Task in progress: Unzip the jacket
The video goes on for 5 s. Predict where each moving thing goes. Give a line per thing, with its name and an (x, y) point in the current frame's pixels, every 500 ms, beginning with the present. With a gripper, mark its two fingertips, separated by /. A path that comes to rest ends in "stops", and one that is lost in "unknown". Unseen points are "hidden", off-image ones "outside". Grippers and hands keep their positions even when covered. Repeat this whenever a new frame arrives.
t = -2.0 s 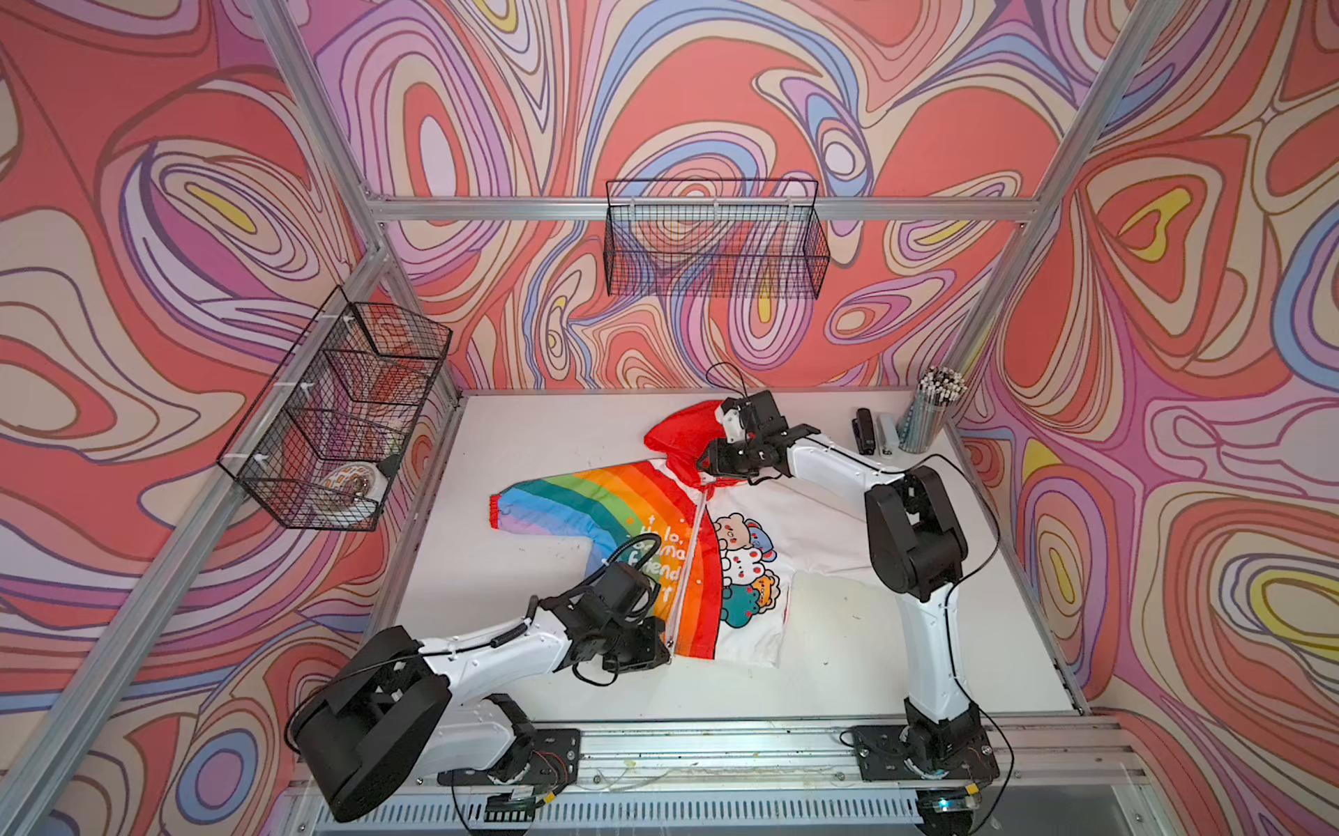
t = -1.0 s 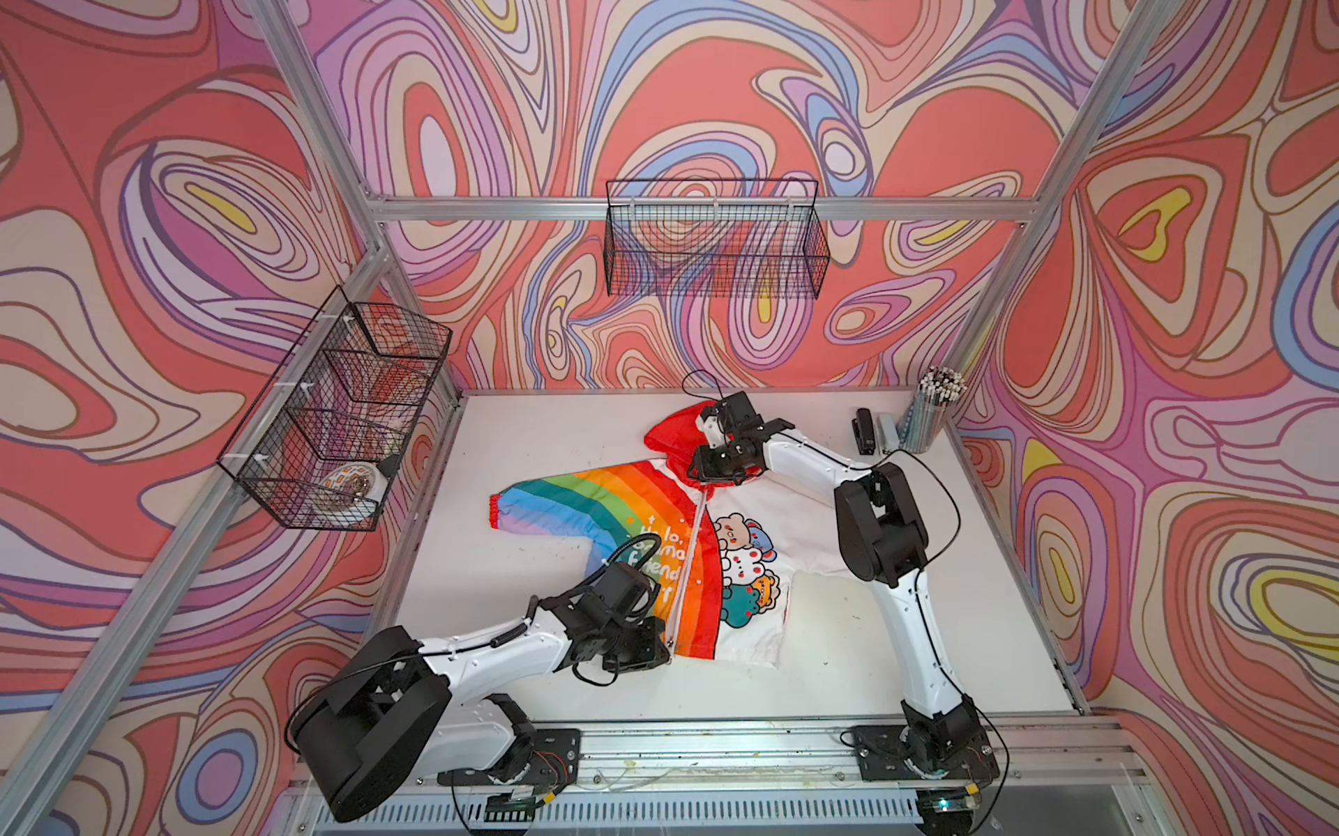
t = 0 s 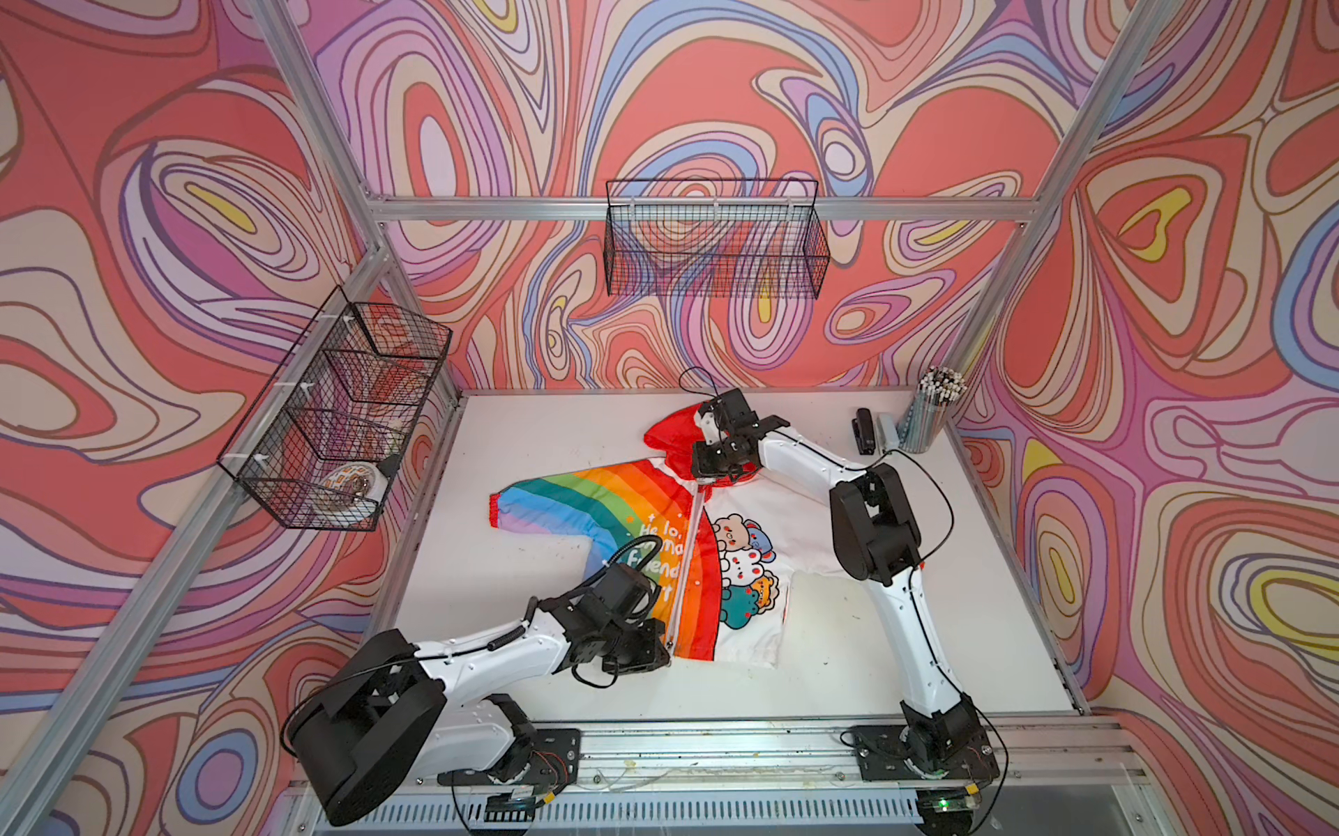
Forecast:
robot's left gripper: (667, 661)/(667, 661) (667, 664)/(667, 664) (658, 662)/(677, 659) (620, 615)/(658, 609) (549, 607)/(600, 583) (551, 612)/(600, 589) (557, 618)/(595, 600) (564, 631)/(590, 618) (580, 628)/(590, 622) (582, 632)/(609, 620) (588, 631)/(605, 623)
robot's right gripper: (692, 469)/(692, 469) (691, 460)/(691, 460) (687, 463)/(692, 463) (709, 469)/(725, 471) (745, 586)/(774, 589) (752, 620)/(782, 624) (752, 626)/(777, 629) (764, 621)/(771, 622) (770, 617)/(772, 617) (795, 614)/(796, 615) (797, 614)/(800, 615)

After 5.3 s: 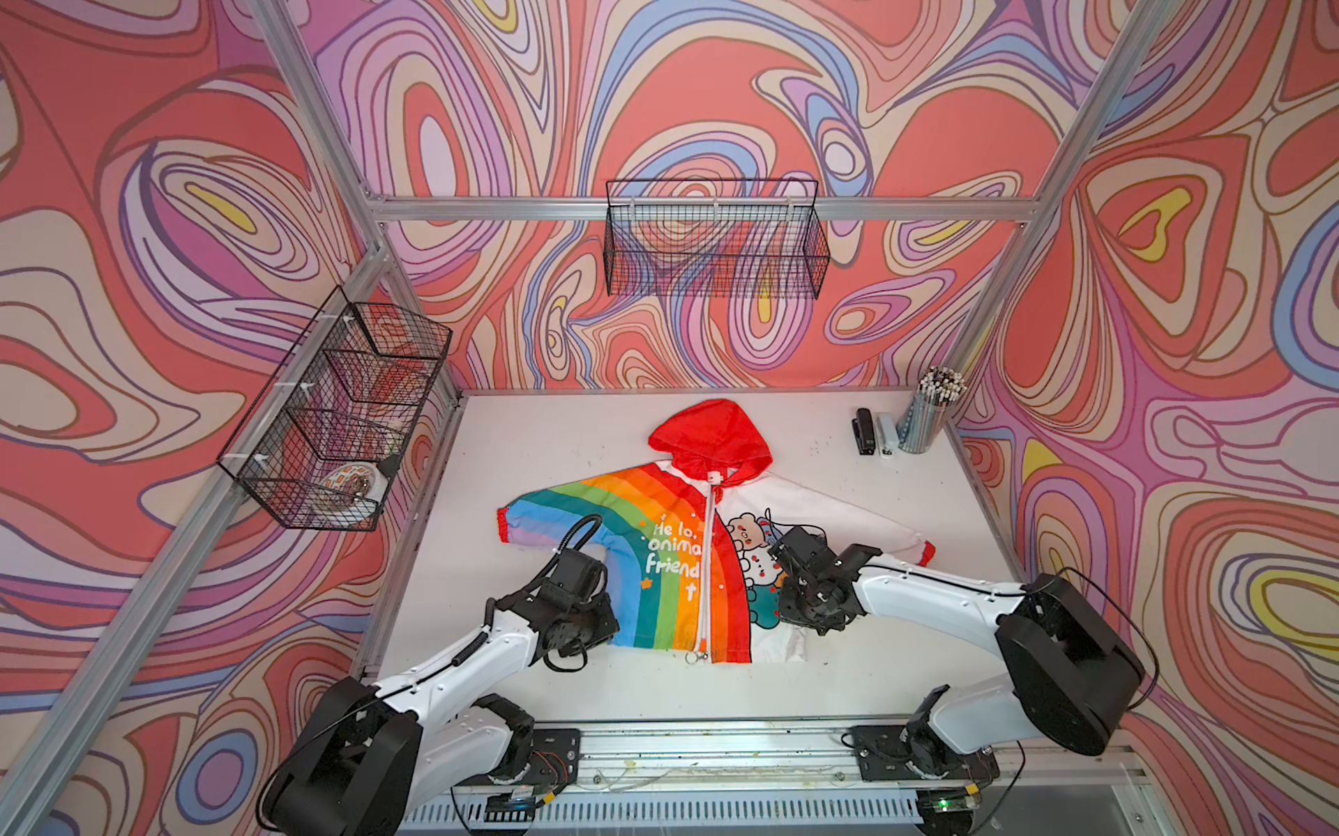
robot's left gripper: (608, 630)/(613, 627) (597, 638)/(597, 638) (559, 605)/(593, 590) (592, 522)/(602, 519) (614, 501)/(614, 501) (591, 506)/(591, 506) (573, 512)/(580, 508) (550, 505)/(563, 497) (545, 527)/(557, 519) (545, 540)/(556, 532) (538, 550)/(555, 536)
robot's right gripper: (797, 615)/(798, 615) (801, 616)/(802, 617) (802, 589)/(824, 594) (788, 527)/(796, 529) (784, 514)/(785, 514) (793, 509)/(793, 509) (799, 506)/(804, 508) (856, 520)/(863, 524) (856, 527)/(862, 530) (855, 516)/(860, 519) (848, 509)/(860, 516)

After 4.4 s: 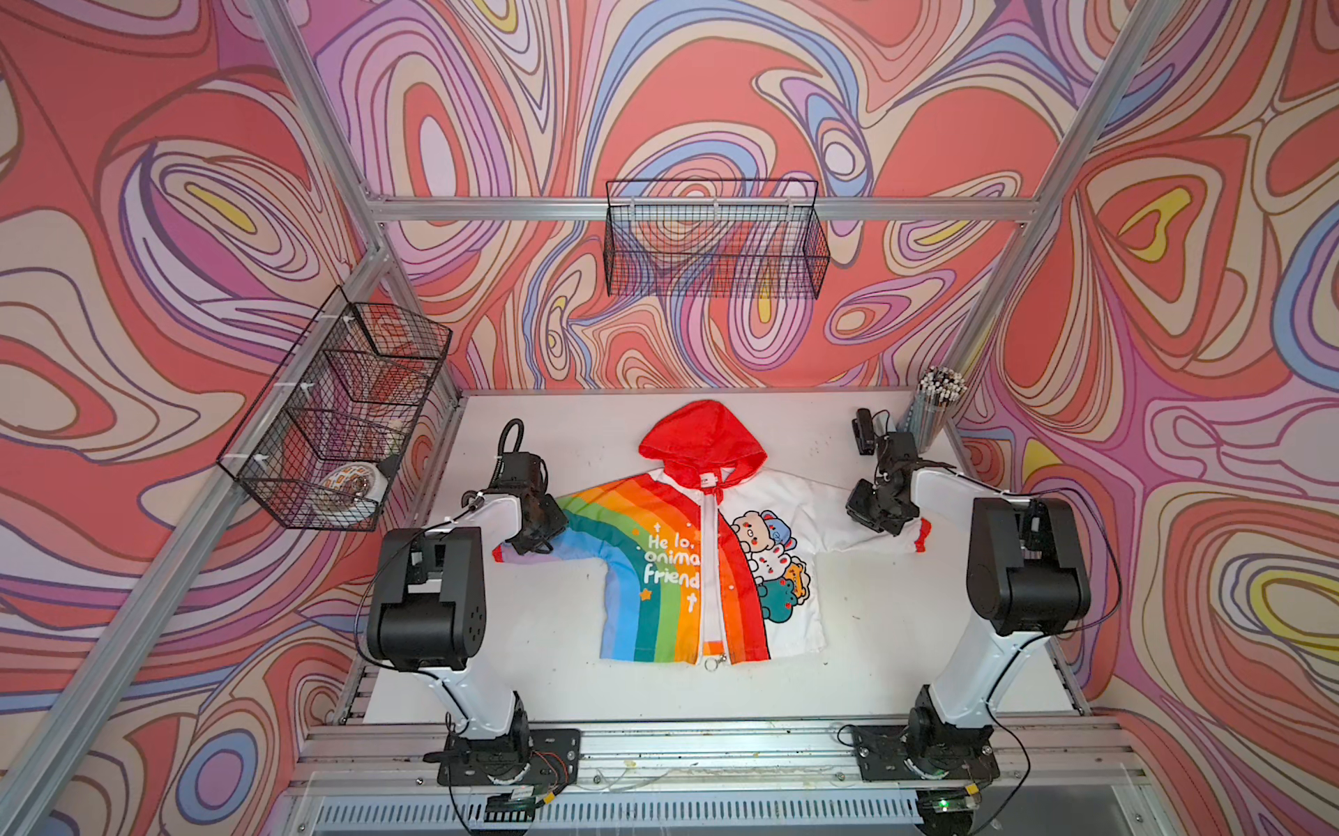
robot's left gripper: (545, 536)/(557, 528) (542, 554)/(555, 543) (516, 521)/(554, 495) (576, 521)/(607, 510) (623, 497)/(646, 491) (623, 511)/(645, 504) (614, 511)/(634, 503) (618, 498)/(643, 489) (658, 470)/(671, 467) (656, 492)/(665, 490) (648, 492)/(655, 490)
robot's right gripper: (855, 518)/(860, 521) (850, 511)/(859, 516) (856, 462)/(884, 480) (819, 499)/(837, 509) (769, 550)/(783, 554) (769, 570)/(782, 573) (776, 572)/(787, 576) (774, 531)/(789, 535) (745, 494)/(754, 497) (747, 486)/(753, 488) (845, 487)/(854, 492)

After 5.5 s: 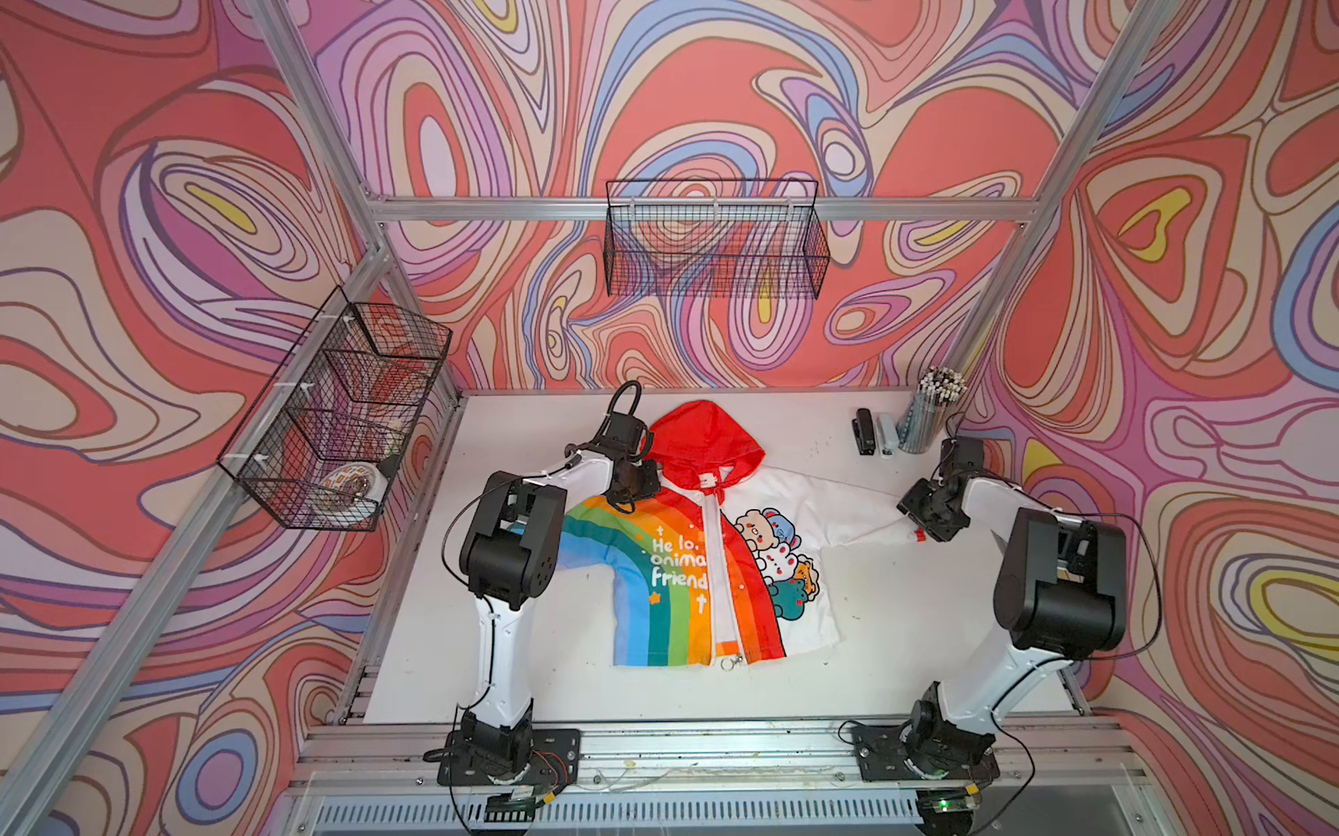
robot's left gripper: (649, 491)/(656, 489) (648, 491)/(656, 489) (648, 492)/(657, 489) (648, 491)/(659, 488) (647, 494)/(658, 491) (644, 495)/(655, 492) (643, 472)/(665, 466) (563, 510)/(581, 502) (530, 536)/(545, 526) stops
robot's right gripper: (905, 509)/(924, 526) (909, 520)/(921, 529) (919, 522)/(940, 539) (836, 530)/(853, 537) (827, 617)/(827, 617) (834, 634)/(834, 634) (825, 598)/(826, 598) (745, 572)/(745, 572) (624, 634)/(624, 634) (620, 639)/(620, 639) (616, 652)/(616, 652)

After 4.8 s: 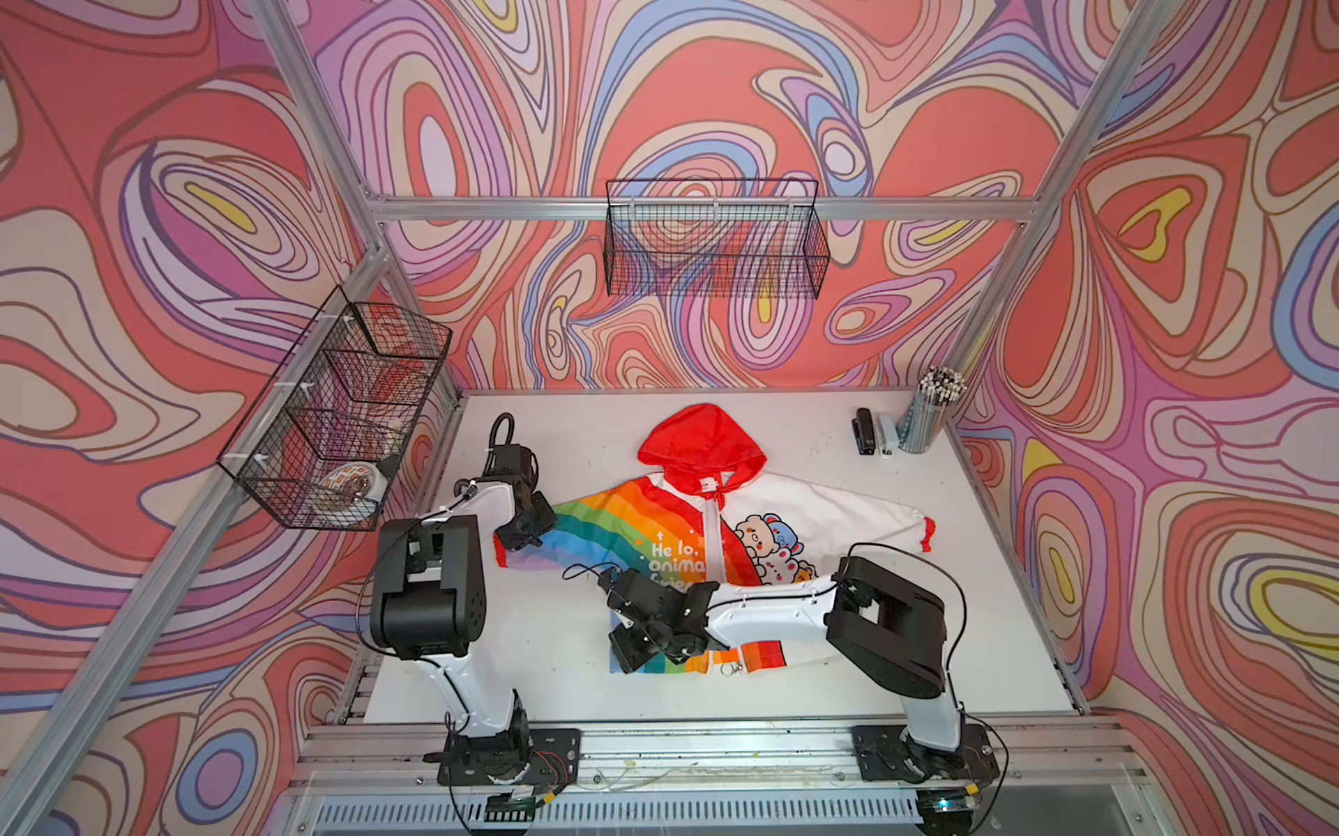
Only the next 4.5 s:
robot's left gripper: (529, 537)/(544, 527) (517, 531)/(532, 520) (524, 533)/(537, 524) (525, 546)/(539, 535) (521, 562)/(537, 549) (500, 543)/(538, 512) (496, 517)/(549, 496) (484, 544)/(538, 525) (501, 543)/(554, 538) (517, 521)/(568, 521)
robot's right gripper: (616, 650)/(616, 650) (627, 618)/(641, 609) (710, 550)/(728, 546) (756, 537)/(774, 536) (780, 531)/(799, 531) (770, 520)/(821, 524) (808, 476)/(865, 484) (837, 471)/(889, 476) (859, 477)/(906, 486) (854, 480)/(899, 488)

